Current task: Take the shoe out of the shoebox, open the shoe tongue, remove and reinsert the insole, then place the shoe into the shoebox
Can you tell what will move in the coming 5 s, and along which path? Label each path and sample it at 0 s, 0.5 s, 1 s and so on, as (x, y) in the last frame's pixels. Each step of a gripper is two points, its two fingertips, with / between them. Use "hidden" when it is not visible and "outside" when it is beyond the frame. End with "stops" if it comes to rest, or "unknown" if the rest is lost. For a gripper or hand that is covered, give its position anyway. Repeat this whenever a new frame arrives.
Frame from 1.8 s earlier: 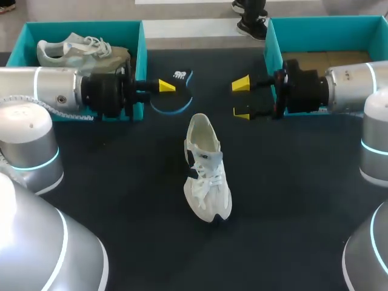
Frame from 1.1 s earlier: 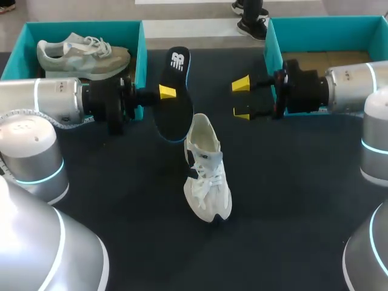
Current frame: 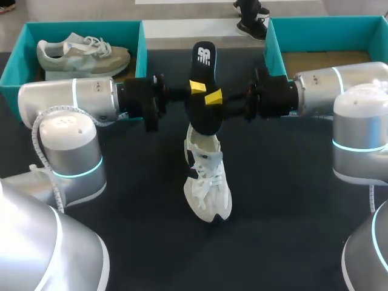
black insole with white logo: (204, 90) (209, 92) (211, 93) (213, 87) (215, 81) (216, 75) (206, 78) (203, 78) (202, 85) (200, 89) (200, 91)
robot's left gripper: (205, 91)/(204, 93) (209, 93)/(209, 94) (209, 92)/(208, 97) (181, 90)/(181, 118) (177, 89)/(175, 121) (167, 109)/(165, 142) (168, 122)/(165, 154) (171, 132)/(171, 163) (171, 131)/(173, 162) (173, 126)/(173, 157) (175, 117)/(174, 148)
robot's right gripper: (205, 105)/(206, 114) (203, 105)/(203, 112) (205, 108)/(205, 109) (206, 103)/(206, 104) (205, 104)/(205, 104) (210, 103)/(211, 103) (204, 106)/(204, 105) (201, 107)/(201, 106) (198, 112)/(198, 112) (197, 115)/(197, 114) (197, 116)/(197, 116)

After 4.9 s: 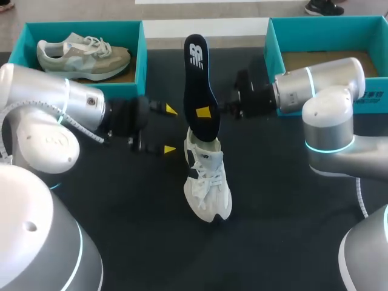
black insole with white logo: (200, 90) (200, 93) (200, 96) (201, 105) (202, 117) (203, 122) (204, 126) (204, 131) (204, 130) (203, 132) (204, 142)
robot's right gripper: (197, 116)/(197, 115) (196, 119)/(196, 118) (196, 121)/(196, 121) (196, 131)/(196, 131) (198, 144)/(198, 143) (197, 137)/(198, 133) (199, 129)/(199, 128) (202, 147)/(202, 146) (200, 139)/(200, 137) (198, 134)/(198, 134) (199, 148)/(199, 147)

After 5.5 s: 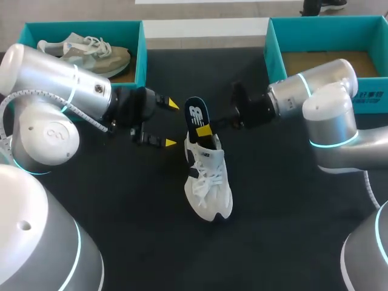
black insole with white logo: (203, 142) (204, 148) (204, 151) (205, 153) (205, 156) (206, 157) (206, 155) (206, 155) (206, 159) stops
robot's right gripper: (197, 135)/(197, 132) (201, 142)/(201, 142) (199, 144)/(199, 143) (199, 133)/(199, 133) (202, 143)/(202, 143) (201, 136)/(201, 136) (200, 135)/(201, 135) (204, 143)/(205, 141) (205, 147)/(205, 147) (206, 156)/(207, 156) (205, 149)/(207, 148)

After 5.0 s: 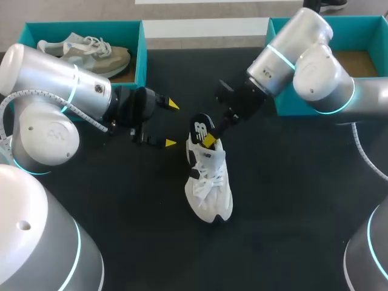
black insole with white logo: (206, 161) (207, 165) (207, 169) stops
robot's left gripper: (176, 114)/(174, 144) (176, 114)/(174, 144) (176, 114)/(174, 144) (176, 114)/(174, 144) (176, 114)/(174, 144) (176, 114)/(174, 144) (176, 114)/(174, 144) (174, 113)/(169, 144) (143, 98)/(138, 130) (120, 90)/(114, 122) (116, 80)/(107, 113)
robot's right gripper: (205, 149)/(207, 148) (206, 145)/(207, 145) (208, 156)/(208, 156) (204, 146)/(207, 145) (200, 135)/(203, 133) (198, 119)/(201, 116) (213, 109)/(217, 107) (219, 107)/(219, 107) (214, 121)/(214, 121) (213, 125)/(213, 125) (210, 134)/(210, 134)

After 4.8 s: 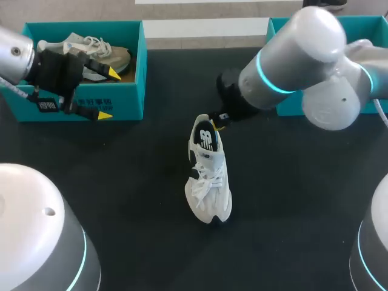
robot's left gripper: (118, 85)/(111, 117) (114, 78)/(105, 111) stops
robot's right gripper: (215, 130)/(215, 130) (207, 136)/(207, 136) (205, 137)/(205, 137) (207, 146)/(207, 146) (211, 155)/(211, 155) (212, 164)/(212, 164) (210, 165)/(210, 165) (216, 151)/(216, 151) (211, 158)/(211, 158) (212, 145)/(212, 145) (212, 153)/(212, 153)

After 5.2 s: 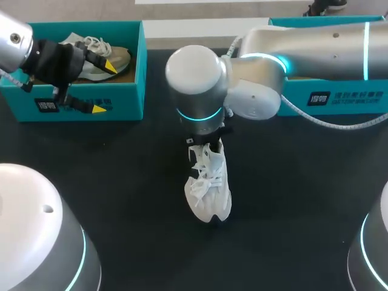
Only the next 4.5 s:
robot's right gripper: (208, 153)/(208, 153) (200, 149)/(200, 149) (209, 141)/(209, 141) (210, 139)/(210, 139) (214, 139)/(214, 139) (215, 144)/(215, 144) (209, 147)/(209, 147) (200, 146)/(200, 146) (209, 139)/(209, 139) (208, 147)/(208, 147)

